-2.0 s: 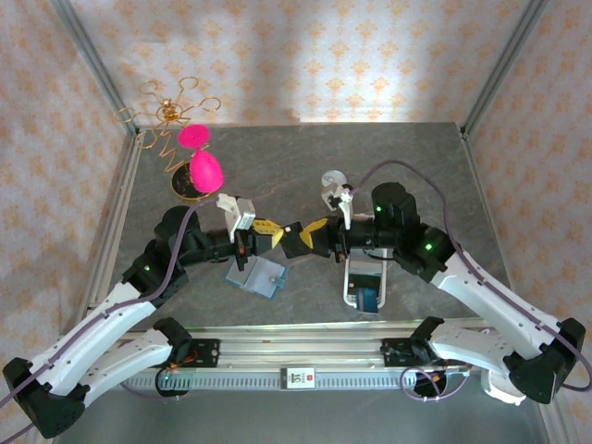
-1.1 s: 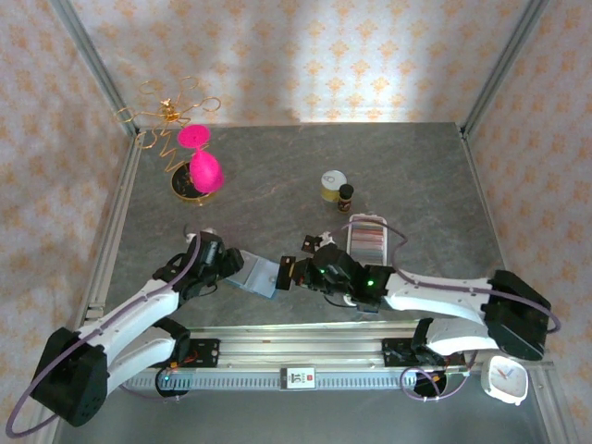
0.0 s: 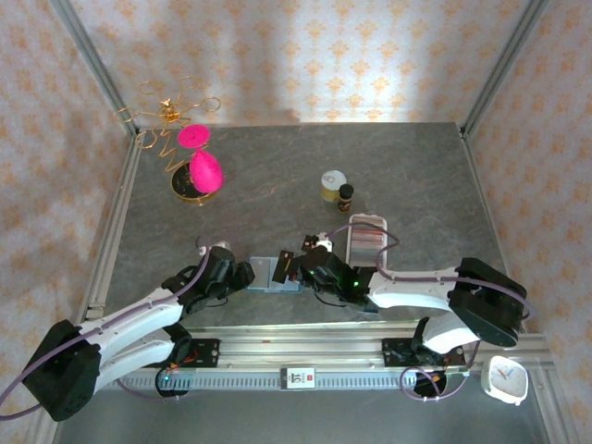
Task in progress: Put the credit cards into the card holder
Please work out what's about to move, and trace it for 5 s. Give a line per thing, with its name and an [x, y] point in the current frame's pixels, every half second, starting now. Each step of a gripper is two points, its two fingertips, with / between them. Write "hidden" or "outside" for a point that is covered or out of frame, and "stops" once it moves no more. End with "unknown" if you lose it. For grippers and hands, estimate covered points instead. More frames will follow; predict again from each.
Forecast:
black credit card: [283, 266] [281, 267] [280, 267] [278, 271] [276, 275] [274, 276] [266, 274] [261, 273] stops
robot's right gripper: [290, 265]/[290, 265] [288, 265]/[288, 265] [287, 265]/[287, 265] [285, 269]/[285, 269] [285, 275]/[285, 275] [280, 275]/[280, 275] [275, 273]/[276, 274] [269, 271]/[269, 271] [268, 270]/[269, 270] [274, 266]/[282, 269] [279, 272]/[292, 275]

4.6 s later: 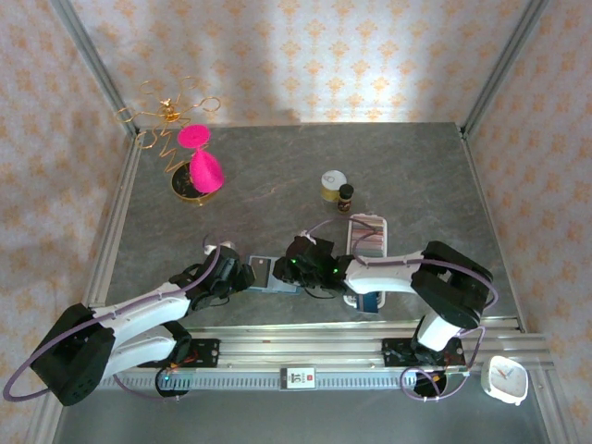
robot's left gripper: [241, 276]/[250, 273] [240, 276]/[250, 273] [240, 277]/[250, 274] [240, 277]/[250, 273] [241, 277]/[250, 273] [234, 271]/[243, 267] [220, 266]/[229, 261] [258, 243]/[268, 240] [280, 247]/[289, 244] stops
robot's right gripper: [276, 269]/[285, 271] [280, 272]/[293, 275] [282, 274]/[294, 277] [283, 277]/[295, 279] [275, 274]/[285, 277] [254, 267]/[265, 270] [251, 263]/[262, 266] [320, 231]/[320, 231] [332, 240]/[332, 240] [334, 242]/[334, 242] [331, 236]/[331, 236]

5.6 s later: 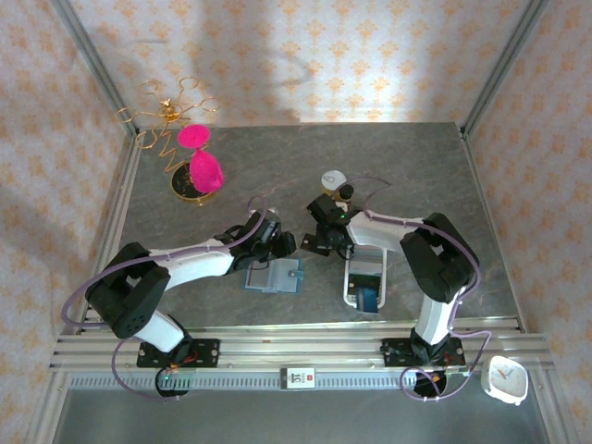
black credit card: [316, 244] [316, 244] [314, 264] [311, 284] [308, 296] [305, 299] [300, 306] [301, 310] stops
robot's left gripper: [284, 245]/[293, 243] [288, 244]/[298, 242] [271, 235]/[279, 232] [267, 253]/[274, 251] [273, 296]/[281, 293] [284, 313]/[292, 306] [290, 324]/[296, 315] [296, 324]/[301, 315] [299, 326]/[304, 318] [301, 325]/[305, 318] [304, 325]/[308, 318]
robot's right gripper: [331, 240]/[332, 240] [331, 241]/[331, 241] [321, 260]/[321, 260] [319, 285]/[319, 285] [318, 287]/[318, 287] [313, 288]/[313, 288] [313, 300]/[313, 300] [312, 305]/[312, 305] [313, 307]/[313, 307] stops

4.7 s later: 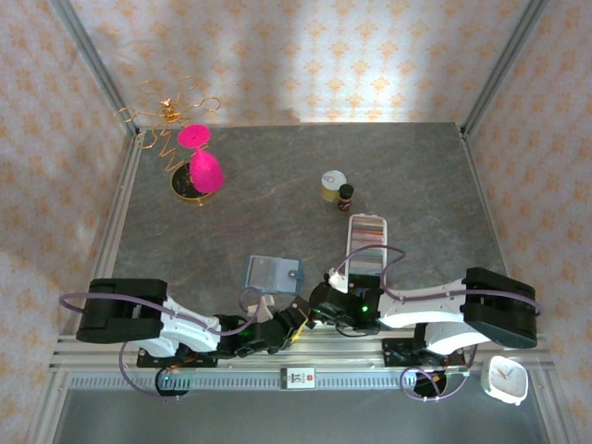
robot's left gripper: [302, 325]/[307, 318] [304, 325]/[309, 318] [307, 325]/[311, 318] [308, 322]/[312, 314] [307, 319]/[311, 311] [302, 296]/[303, 295] [307, 302]/[307, 301] [303, 306]/[303, 306] stops
robot's right gripper: [314, 308]/[315, 308] [316, 309]/[316, 310] [318, 310]/[318, 310] [320, 311]/[320, 311] [322, 306]/[322, 306] [316, 313]/[325, 317] [317, 328]/[327, 332] [318, 324]/[324, 327] [320, 323]/[327, 328] stops

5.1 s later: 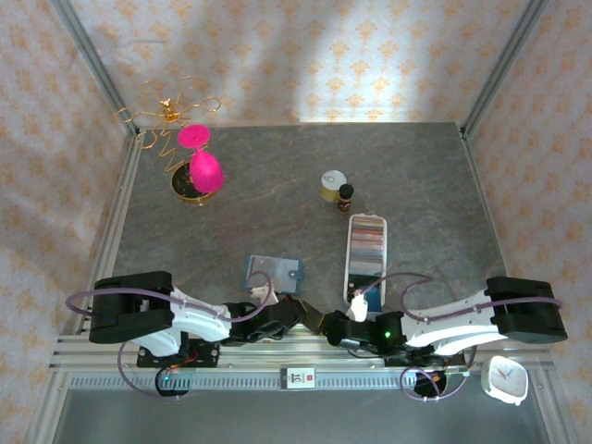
black credit card: [310, 316] [310, 314] [308, 304] [299, 281] [290, 257] [280, 233] [287, 225] [290, 225] [290, 228] [290, 232] [293, 237]
robot's left gripper: [304, 308]/[304, 308] [304, 307]/[304, 307] [301, 287]/[310, 280] [271, 247]/[280, 238] [286, 249]/[287, 243] [277, 233]/[277, 233] [289, 223]/[289, 223] [288, 225]/[289, 225] [287, 225]/[287, 226] [289, 230]/[289, 230] [290, 235]/[291, 235]
robot's right gripper: [323, 322]/[326, 324] [319, 315]/[321, 317] [315, 307]/[316, 307] [313, 268]/[314, 268] [308, 251]/[308, 252] [310, 241]/[316, 249] [301, 226]/[312, 227] [304, 231]/[313, 230] [304, 235]/[312, 232] [303, 236]/[310, 231] [301, 234]/[303, 233]

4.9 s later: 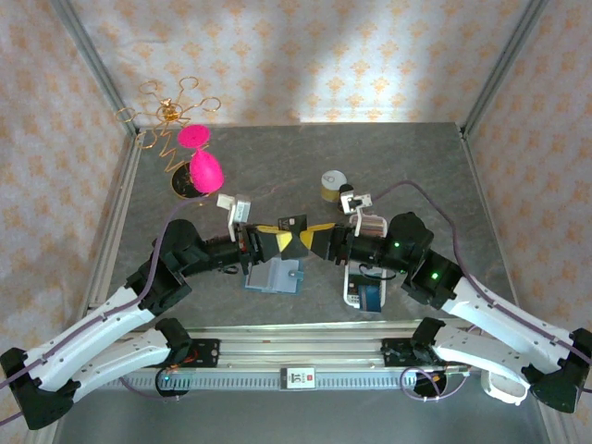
black credit card: [293, 237] [294, 239] [295, 248] [289, 269] [284, 267] [280, 266] [279, 267] [278, 268] [276, 273] stops
robot's left gripper: [290, 235]/[290, 235] [290, 235]/[290, 235] [262, 227]/[273, 227] [241, 264]/[256, 260] [243, 273]/[260, 271] [245, 272]/[257, 271] stops
robot's right gripper: [302, 234]/[305, 232] [303, 235]/[304, 234] [306, 248]/[306, 248] [296, 267]/[296, 267] [292, 264]/[292, 264] [285, 264]/[286, 264] [286, 265]/[286, 266] [284, 268]/[284, 268] [282, 273]/[283, 273] stops

